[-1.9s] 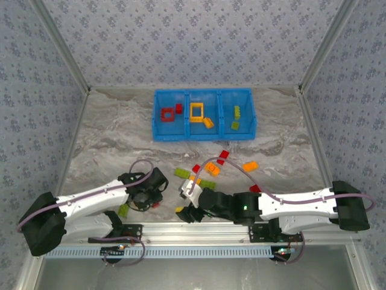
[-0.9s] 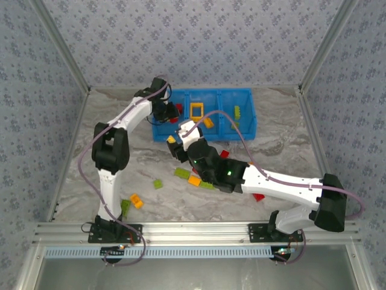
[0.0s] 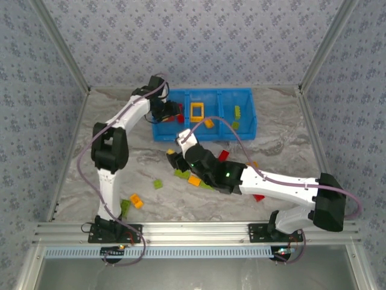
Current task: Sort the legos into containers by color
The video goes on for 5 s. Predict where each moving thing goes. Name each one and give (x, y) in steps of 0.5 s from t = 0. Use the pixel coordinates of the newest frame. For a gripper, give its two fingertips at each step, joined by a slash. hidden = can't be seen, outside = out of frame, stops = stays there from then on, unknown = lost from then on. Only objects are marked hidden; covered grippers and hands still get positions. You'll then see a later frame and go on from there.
small green square brick: (158, 184) hidden hidden hidden hidden hidden hidden (239, 124) stops
robot's left gripper: (167, 118)/(177, 114) (129, 154)/(143, 147) (118, 192)/(132, 184) (119, 193)/(133, 185) (142, 168)/(154, 162) (186, 143)/(201, 142) (195, 141)/(210, 140) (159, 159)/(175, 154) (134, 201)/(147, 193) (136, 206)/(147, 198) (135, 206)/(145, 199)
robot's right gripper: (170, 150)/(184, 142) (155, 184)/(168, 175) (153, 188)/(165, 183) (156, 185)/(162, 182) (197, 137)/(204, 137) (242, 122)/(248, 123) (237, 118)/(247, 120) (219, 114)/(233, 115) (179, 192)/(189, 181) (174, 196)/(183, 185) (174, 194)/(183, 184)

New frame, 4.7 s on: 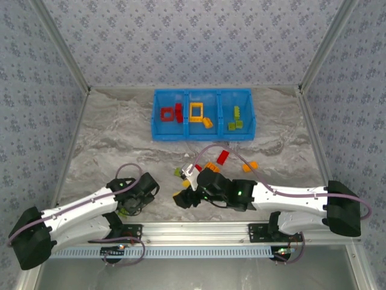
long green brick: (124, 208) (124, 208) (124, 208) (124, 208) hidden (124, 208) (124, 208) (123, 208) hidden hidden (150, 164)
robot's left gripper: (136, 206)/(147, 198) (137, 203)/(143, 198) (170, 147)/(176, 145) (200, 122)/(205, 120) (197, 129)/(208, 128) (144, 136)/(157, 131) (91, 169)/(102, 160) (86, 166)/(96, 157) (89, 165)/(100, 156) (100, 166)/(111, 157) (118, 170)/(130, 162)
robot's right gripper: (174, 195)/(183, 185) (174, 194)/(183, 184) (192, 168)/(206, 160) (214, 140)/(231, 138) (213, 145)/(229, 143) (173, 183)/(183, 172) (133, 211)/(137, 190) (121, 217)/(124, 194) (125, 199)/(133, 180) (134, 181)/(143, 168) (145, 170)/(154, 159)

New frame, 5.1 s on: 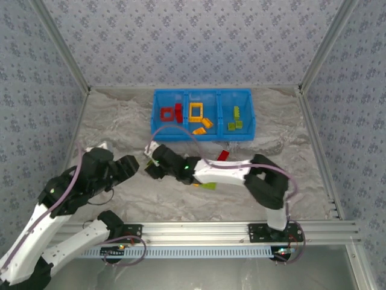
long green brick: (150, 164) hidden hidden (230, 119) stops
robot's left gripper: (124, 170)/(136, 162) (183, 154)/(196, 152) (206, 143)/(220, 144) (208, 141)/(222, 142) (207, 140)/(220, 141) (185, 153)/(197, 151) (191, 159)/(201, 163) (193, 163)/(202, 168) (193, 168)/(198, 171) (177, 142)/(183, 144) (167, 126)/(173, 126)
robot's right gripper: (149, 166)/(159, 155) (221, 128)/(235, 127) (227, 120)/(240, 115) (228, 116)/(238, 107) (228, 114)/(239, 104) (211, 133)/(227, 123) (216, 175)/(230, 173) (218, 180)/(231, 180) (219, 180)/(232, 180) (197, 175)/(211, 168) (175, 149)/(191, 141)

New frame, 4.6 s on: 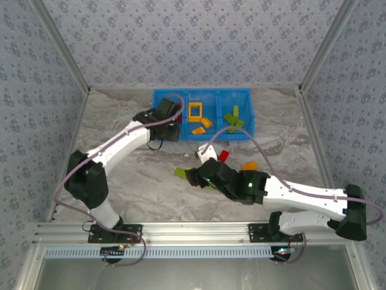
orange studded brick: hidden hidden (212, 169) hidden hidden hidden hidden hidden hidden hidden (207, 111)
robot's left gripper: (169, 134)/(175, 135) (167, 125)/(173, 125) (165, 129)/(175, 127) (169, 137)/(182, 137) (161, 168)/(173, 169) (159, 172)/(172, 172) (173, 142)/(186, 142) (180, 130)/(192, 128) (180, 129)/(192, 127) (175, 135)/(187, 133) (181, 153)/(193, 154)
robot's right gripper: (189, 168)/(204, 160) (171, 148)/(188, 139) (182, 145)/(198, 139) (207, 171)/(222, 162) (209, 172)/(218, 165) (210, 169)/(215, 165) (200, 105)/(206, 104) (206, 107)/(212, 107) (203, 110)/(212, 109) (199, 92)/(209, 91) (220, 114)/(232, 113)

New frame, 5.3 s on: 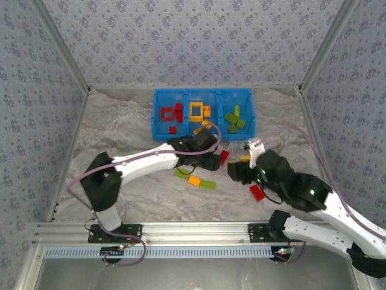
red rectangular brick: (223, 157) hidden hidden hidden hidden hidden (162, 129) stops
robot's left gripper: (203, 158)/(216, 163) (215, 157)/(228, 162) (218, 158)/(224, 160) (178, 135)/(184, 136) (160, 126)/(166, 125) (163, 127)/(169, 126) (164, 122)/(175, 122) (137, 145)/(150, 142) (134, 174)/(144, 170) (139, 172)/(148, 168) (188, 157)/(199, 158)
robot's right gripper: (229, 163)/(240, 159) (237, 177)/(248, 174) (237, 177)/(248, 175) (198, 172)/(209, 165) (157, 154)/(169, 146) (158, 152)/(172, 145) (176, 153)/(190, 145) (181, 178)/(190, 167) (180, 178)/(186, 169) (181, 171)/(185, 166) (226, 128)/(233, 127)

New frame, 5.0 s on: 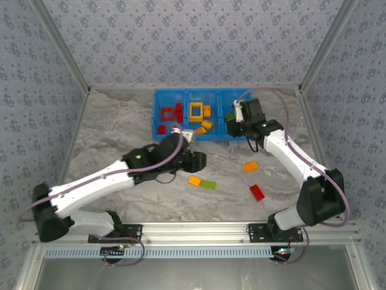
small orange brick: (194, 181) (194, 181) (194, 181) (194, 181) (194, 181) (194, 181) (195, 181) (197, 169) (198, 153) hidden hidden
robot's left gripper: (192, 157)/(204, 159) (217, 147)/(229, 151) (232, 146)/(245, 150) (228, 146)/(240, 151) (195, 151)/(209, 153) (180, 178)/(190, 171) (190, 188)/(197, 177) (192, 182)/(195, 177) (199, 121)/(203, 118) (192, 125)/(197, 124) (192, 125)/(196, 125)
robot's right gripper: (229, 127)/(235, 126) (227, 113)/(232, 113) (225, 116)/(230, 117) (224, 114)/(232, 115) (226, 115)/(237, 113) (209, 192)/(218, 180) (203, 199)/(212, 185) (205, 194)/(216, 181) (200, 162)/(214, 153) (202, 143)/(217, 137) (216, 147)/(231, 146)

